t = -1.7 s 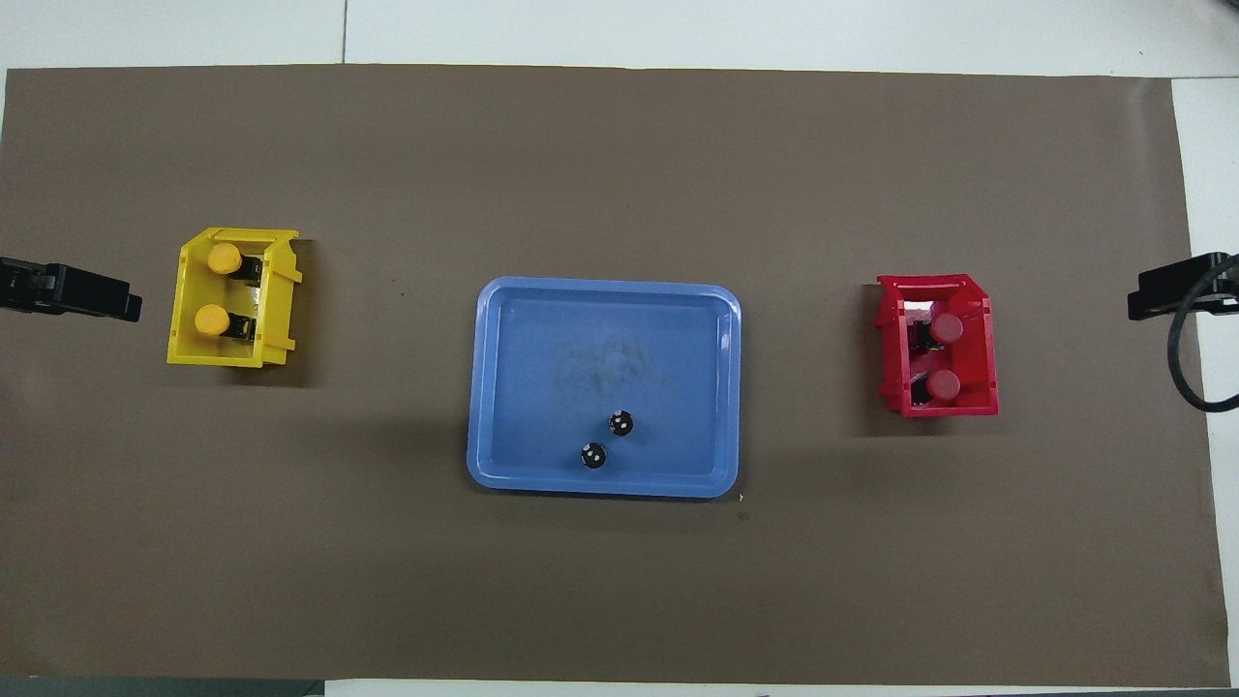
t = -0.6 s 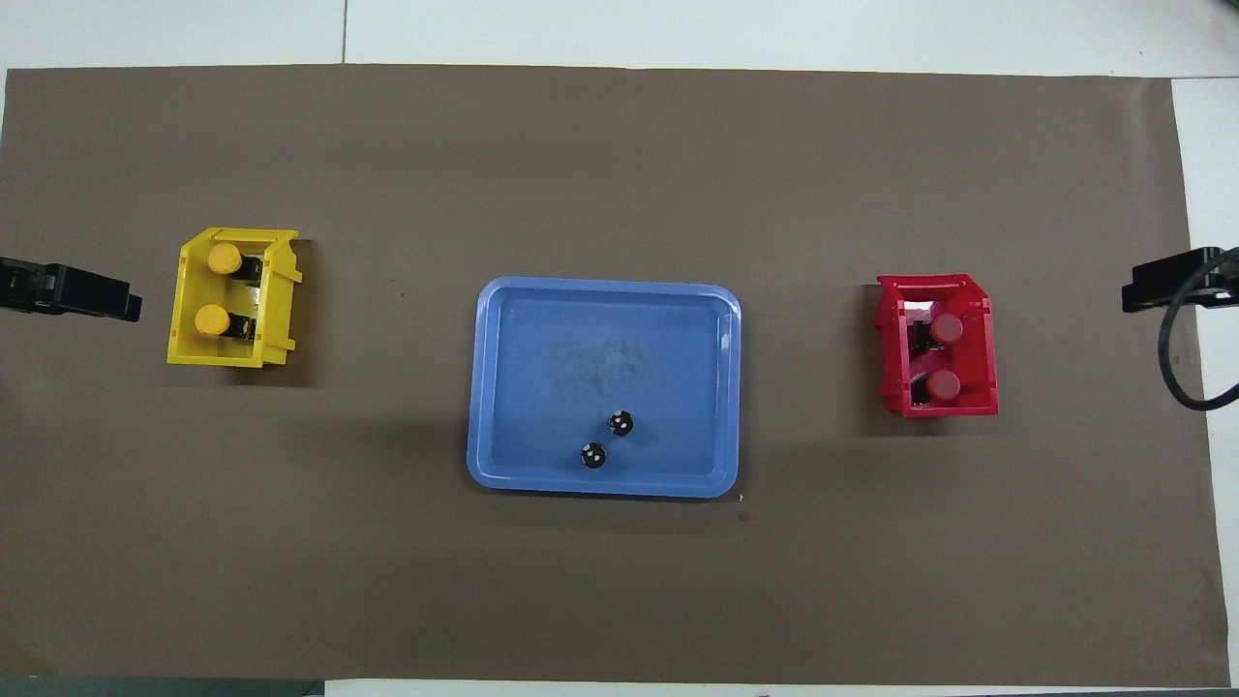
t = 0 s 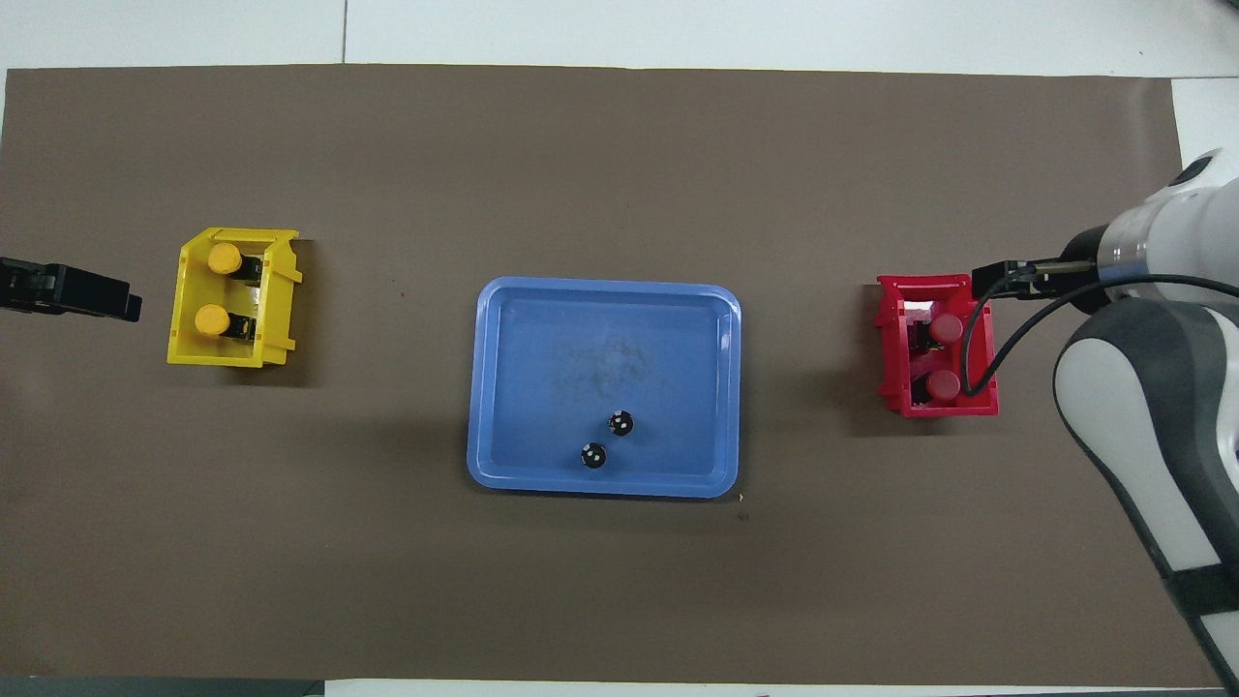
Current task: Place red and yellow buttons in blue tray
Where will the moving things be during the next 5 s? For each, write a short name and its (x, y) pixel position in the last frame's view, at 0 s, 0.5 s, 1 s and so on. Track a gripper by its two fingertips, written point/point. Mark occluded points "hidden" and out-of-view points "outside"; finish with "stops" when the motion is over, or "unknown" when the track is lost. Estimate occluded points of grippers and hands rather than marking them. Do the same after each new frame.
red push button: (939, 331) (939, 331) (939, 331) (939, 331) (939, 331) hidden hidden hidden hidden (619, 345) (619, 345)
yellow push button: (232, 261) (232, 261) (232, 261) (232, 261) (232, 261) (232, 261) (232, 261) (232, 261) (232, 261) (326, 256) (473, 286)
robot's left gripper: (126, 306)/(26, 299) (126, 306)/(26, 299) (126, 306)/(26, 299) (126, 306)/(26, 299) (134, 307)/(33, 298) (156, 258)/(63, 259) (223, 233)/(170, 235) (236, 239)/(184, 240) (241, 253)/(207, 254) (209, 212)/(171, 214) (508, 288)/(476, 291)
robot's right gripper: (1051, 285)/(978, 286) (989, 298)/(937, 299) (972, 311)/(927, 312) (964, 325)/(922, 325) (962, 320)/(931, 321) (893, 254)/(856, 253) (669, 311)/(635, 307) (638, 340)/(606, 337) (680, 315)/(607, 304) (975, 275)/(888, 274) (1009, 349)/(940, 353)

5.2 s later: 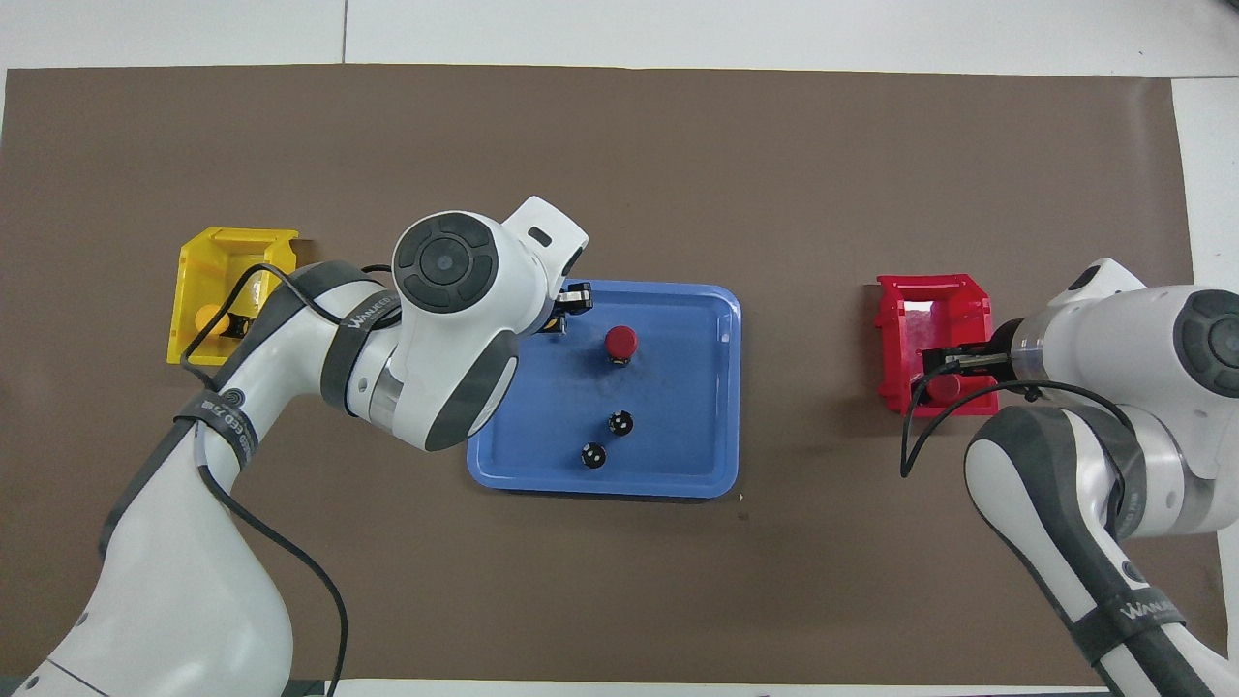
red push button: (937, 387) (937, 387) (937, 387) (924, 363) (892, 308) hidden (689, 348) stops
yellow push button: (223, 321) (223, 321) (223, 321) (223, 321) (223, 321) (223, 321) (223, 321) (230, 319) (305, 294) (419, 302) (502, 331)
robot's left gripper: (554, 305)/(523, 309) (574, 316)/(541, 321) (469, 296)/(389, 305) (182, 295)/(88, 292) (162, 283)/(97, 283) (211, 295)/(158, 296) (232, 314)/(182, 315) (225, 309)/(194, 309) (237, 266)/(200, 266) (496, 303)/(464, 306) (509, 313)/(479, 316)
robot's right gripper: (994, 354)/(934, 358) (976, 368)/(924, 371) (966, 376)/(925, 379) (983, 353)/(950, 357) (843, 289)/(806, 290) (710, 328)/(678, 326) (718, 338)/(685, 337) (763, 312)/(696, 306) (1049, 246)/(949, 229) outside/(1134, 289) (1236, 297)/(1124, 292)

